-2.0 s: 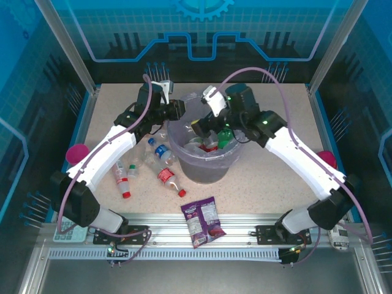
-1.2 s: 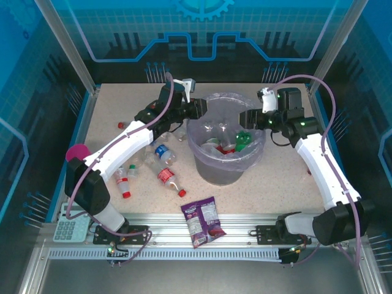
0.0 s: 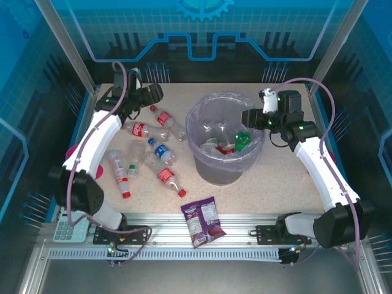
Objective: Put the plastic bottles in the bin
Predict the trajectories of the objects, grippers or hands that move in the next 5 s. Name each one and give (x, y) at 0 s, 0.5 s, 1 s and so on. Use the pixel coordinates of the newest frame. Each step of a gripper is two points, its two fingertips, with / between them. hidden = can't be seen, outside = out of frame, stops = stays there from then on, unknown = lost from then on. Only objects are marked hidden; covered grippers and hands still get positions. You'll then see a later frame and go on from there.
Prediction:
clear cola bottle with red label: (168, 124) (168, 124) (168, 124) (169, 123) (168, 111) (181, 93) (205, 91) (226, 121) (226, 127) stops
robot's left gripper: (141, 98)/(158, 92) (152, 112)/(166, 105) (157, 120)/(170, 112) (161, 122)/(171, 116) (161, 115)/(170, 109) (155, 67)/(165, 62) (206, 93)/(216, 93) (220, 119)/(230, 120) (219, 126)/(235, 128) (217, 126)/(237, 128) (192, 108)/(213, 108)

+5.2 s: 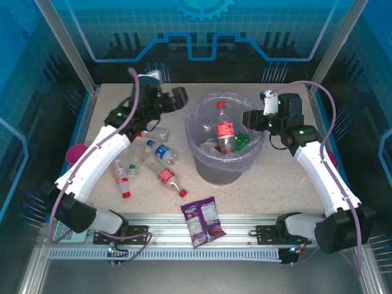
clear Coca-Cola bottle with red cap: (145, 130) (145, 130) (145, 130) (145, 130) (145, 127) (143, 113) (157, 90) (195, 87) (225, 104) (238, 118) (235, 122)
robot's left gripper: (163, 100)/(183, 94) (126, 121)/(141, 108) (132, 135)/(144, 123) (134, 133)/(144, 123) (135, 132)/(143, 123) (133, 117)/(140, 108) (147, 92)/(155, 84) (184, 81)/(195, 80) (220, 103)/(229, 104) (232, 114)/(242, 116) (227, 118)/(241, 120)
robot's right gripper: (244, 116)/(254, 115) (243, 116)/(254, 115) (243, 116)/(254, 115) (243, 116)/(254, 115) (243, 116)/(253, 115) (241, 115)/(253, 114) (241, 115)/(253, 114) (241, 115)/(253, 114) (246, 110)/(262, 110) (252, 110)/(267, 111) (255, 109)/(269, 110)

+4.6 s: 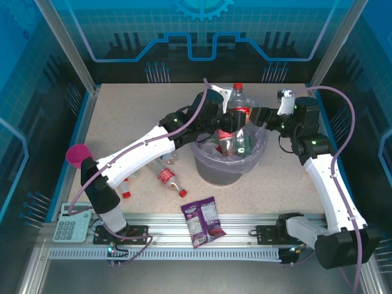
clear Coca-Cola bottle with red cap: (240, 121) (234, 123) (236, 124) (238, 126) (243, 130) stops
robot's left gripper: (232, 115)/(244, 118) (226, 117)/(239, 120) (229, 122)/(240, 124) (224, 124)/(243, 128) (229, 128)/(237, 129) (231, 134)/(239, 135) (191, 112)/(208, 113) (132, 142)/(151, 138) (113, 166)/(133, 157) (111, 170)/(125, 160) (115, 173)/(127, 164)

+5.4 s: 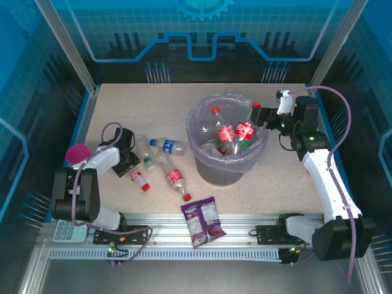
white-labelled bottle with red cap: (130, 170) (133, 151) (145, 123) (200, 94) (215, 113) (224, 128) (226, 134) stops
robot's left gripper: (123, 171)/(133, 164) (124, 150)/(132, 144) (138, 118)/(148, 114) (196, 85)/(207, 86) (222, 107)/(232, 110) (221, 124)/(236, 127) (222, 120)/(233, 123) (219, 123)/(233, 126) (167, 98)/(188, 97) (134, 133)/(154, 126) (131, 150)/(148, 141)

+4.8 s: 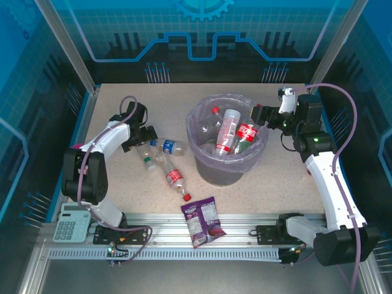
clear bottle with green neck band: (145, 152) (145, 135) (146, 117) (156, 104) (199, 105) (209, 111) (210, 118) (211, 125) stops
robot's left gripper: (132, 147)/(151, 139) (134, 152)/(147, 145) (132, 145)/(143, 139) (144, 91)/(157, 88) (197, 85)/(209, 89) (208, 103)/(220, 106) (207, 110)/(225, 114) (208, 108)/(220, 110) (211, 113)/(221, 114) (205, 110)/(222, 113) (150, 106)/(169, 103)

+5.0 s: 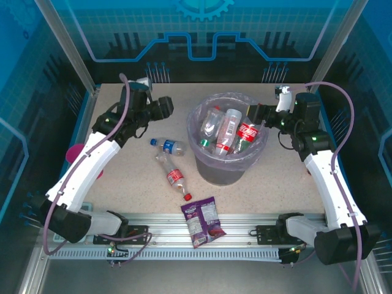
white-labelled bottle with red cap: (228, 133) (228, 133) (228, 133) (228, 133) (227, 132) (227, 132) (227, 132) (227, 132) (227, 132) (228, 131) (234, 125)
clear cola bottle with red label: (173, 175) (173, 175) (173, 175) (174, 175) (174, 175) (175, 173) (173, 164) (186, 136) (203, 104) (219, 79) (230, 85)
robot's left gripper: (150, 107)/(168, 104) (150, 163)/(168, 155) (158, 168)/(170, 159) (160, 164)/(169, 156) (158, 164)/(169, 154) (161, 166)/(170, 158) (158, 156)/(165, 150) (149, 104)/(156, 99) (171, 69)/(177, 65) (207, 64)/(213, 62) (221, 67)/(227, 67)

